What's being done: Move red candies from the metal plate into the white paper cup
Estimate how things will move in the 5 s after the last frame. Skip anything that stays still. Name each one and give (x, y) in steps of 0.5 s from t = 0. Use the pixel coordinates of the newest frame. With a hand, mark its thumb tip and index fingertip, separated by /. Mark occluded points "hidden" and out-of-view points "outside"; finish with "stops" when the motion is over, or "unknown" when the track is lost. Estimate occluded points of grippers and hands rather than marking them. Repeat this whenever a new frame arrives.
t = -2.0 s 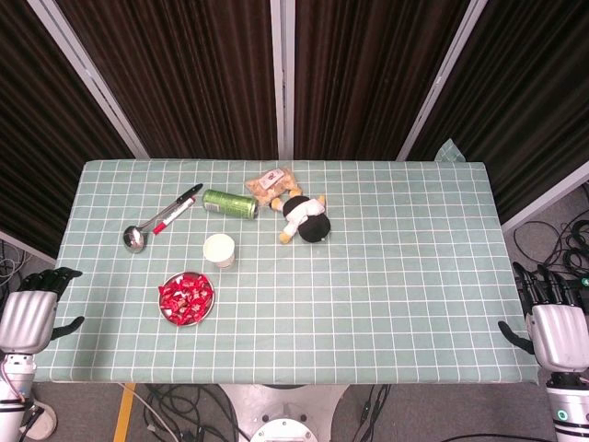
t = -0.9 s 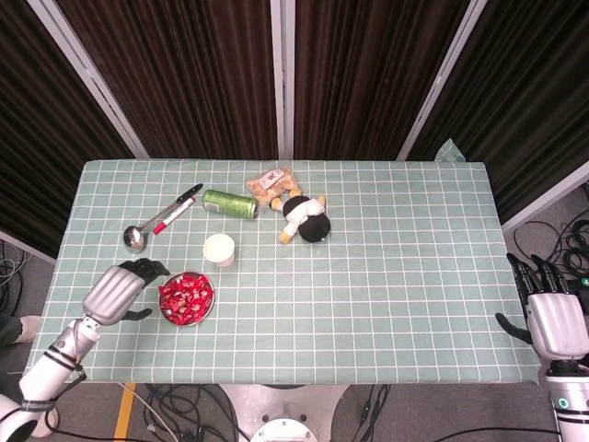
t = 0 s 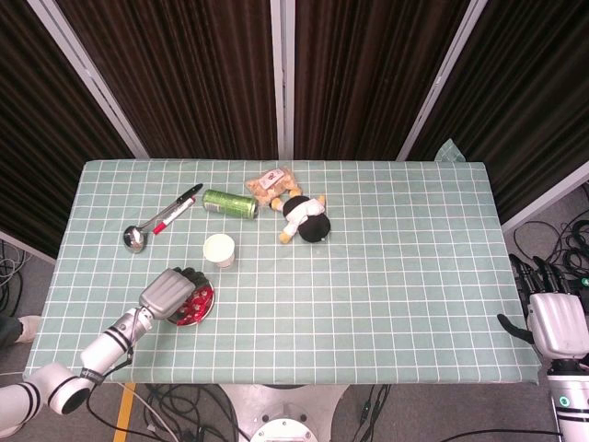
red wrapped candy: hidden hidden hidden (192, 290) (203, 261) (218, 248) stops
left robot hand: (183, 316)/(208, 284) (188, 311)/(203, 283) (191, 308)/(202, 288) (190, 296)/(200, 290) (202, 273)/(213, 259) (218, 259)/(228, 245) (216, 250)/(227, 234) (191, 261)/(202, 241) (166, 296)/(178, 272) (168, 303)/(182, 278) (170, 302)/(183, 281)
right robot hand: (499, 315)/(511, 255) (500, 316)/(513, 255) (502, 317)/(515, 256) (504, 318)/(517, 257) (507, 319)/(523, 257) (511, 318)/(528, 257) (512, 317)/(529, 256) (511, 317)/(528, 255) (507, 317)/(522, 255) stops

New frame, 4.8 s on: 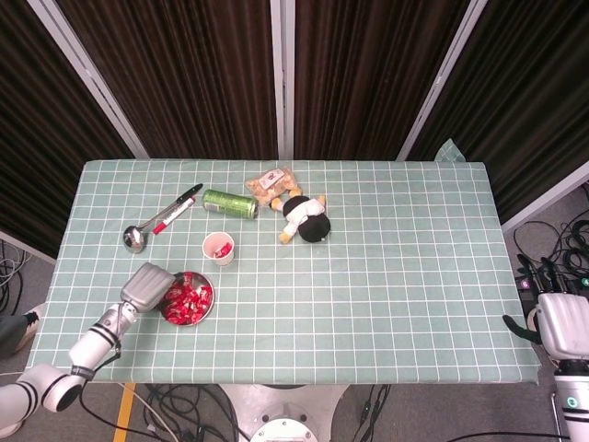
red wrapped candy: (172, 294) (175, 294) (179, 290) (198, 261) (210, 248) stops
red wrapped candy: (175, 285) hidden hidden (174, 283) (174, 283) (174, 283) (174, 283) (175, 283) (177, 285) (184, 273) (202, 250)
left robot hand: (168, 303)/(182, 280) (174, 301)/(184, 283) (181, 297)/(185, 282) (196, 267)/(202, 254) (205, 252)/(215, 235) (201, 250)/(214, 226) (165, 289)/(174, 267) (170, 290)/(178, 272) (173, 291)/(179, 277) (180, 278)/(186, 266) (200, 256)/(205, 245)

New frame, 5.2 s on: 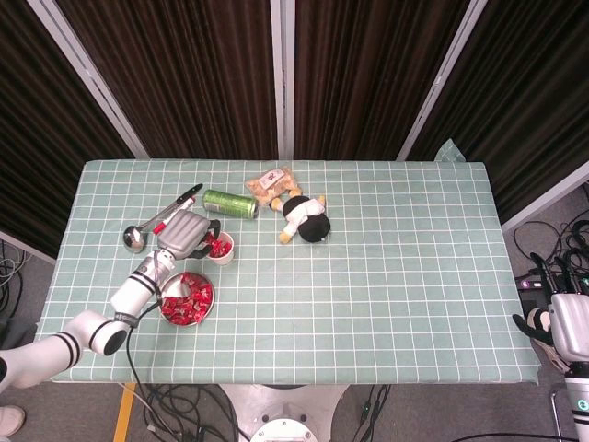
red wrapped candy: (189, 279) (189, 279) (189, 279) (189, 280) (189, 282) (187, 274) (214, 243) (215, 247) stops
left robot hand: (210, 247)/(215, 237) (202, 249)/(215, 222) (179, 280)/(190, 262) (185, 289)/(193, 274) (185, 289)/(192, 274) (186, 279)/(190, 268) (213, 250)/(217, 239) (208, 255)/(222, 234) (179, 280)/(190, 259) (189, 297)/(199, 277) (190, 297)/(199, 280)

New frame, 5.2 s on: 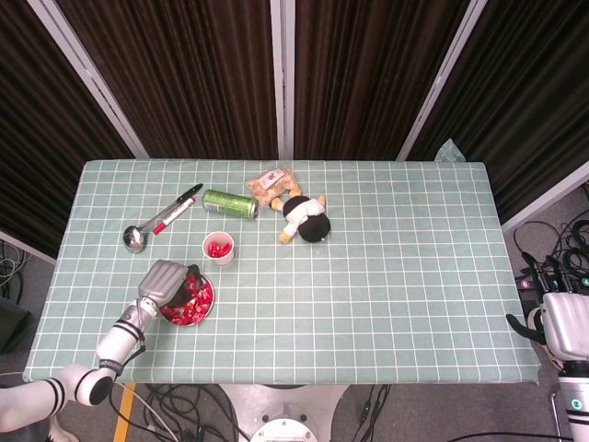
red wrapped candy: (191, 286) (189, 286) (189, 286) (199, 263) (212, 247) (218, 248) stops
red wrapped candy: (178, 303) (178, 303) (178, 303) (178, 303) (178, 303) (178, 303) (178, 303) (178, 303) (178, 301) (180, 285) (189, 265)
left robot hand: (190, 297)/(199, 281) (186, 296)/(195, 280) (185, 293)/(192, 279) (194, 269)/(199, 256) (207, 252)/(214, 235) (196, 262)/(207, 241) (171, 291)/(179, 271) (171, 311)/(180, 290) (174, 308)/(181, 291) (177, 291)/(182, 277) (186, 271)/(189, 260)

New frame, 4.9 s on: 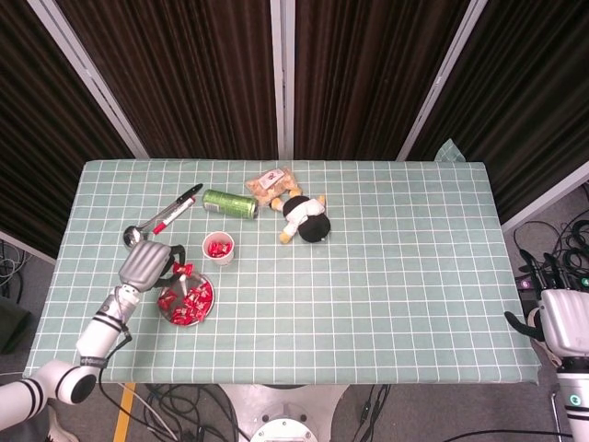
red wrapped candy: (183, 269) (213, 248) stops
red wrapped candy: (167, 300) (167, 300) (167, 300) (167, 300) (167, 299) (169, 299) (170, 298) (174, 286) (204, 255) (218, 246) (218, 247)
left robot hand: (179, 275)/(182, 263) (214, 255)/(216, 246) (214, 256)/(225, 229) (170, 288)/(178, 267) (162, 304)/(170, 284) (166, 308)/(172, 289) (169, 307)/(174, 289) (174, 292)/(177, 279) (204, 264)/(209, 251) (212, 256)/(221, 235) (204, 275)/(213, 251)
right robot hand: (505, 313)/(521, 250) (511, 315)/(528, 252) (511, 314)/(528, 251) (505, 313)/(520, 251) (504, 314)/(519, 251) (505, 314)/(520, 250) (506, 313)/(522, 250) (507, 313)/(523, 251) (509, 315)/(525, 252) (503, 314)/(517, 252) (497, 314)/(508, 252)

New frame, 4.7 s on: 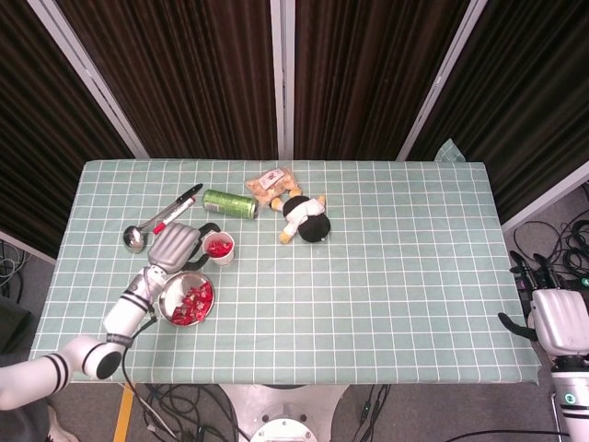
red wrapped candy: (199, 313) (200, 313) (201, 311) (200, 307) (196, 304) (192, 307) (191, 305) (198, 277) (217, 251) (227, 244) (228, 242)
left robot hand: (208, 255)/(219, 230) (202, 289)/(209, 265) (198, 313)/(202, 291) (198, 312)/(203, 292) (195, 313)/(200, 294) (188, 315)/(195, 297) (187, 313)/(192, 296) (196, 285)/(200, 270) (215, 258)/(220, 245) (214, 249)/(224, 232) (183, 266)/(192, 250)

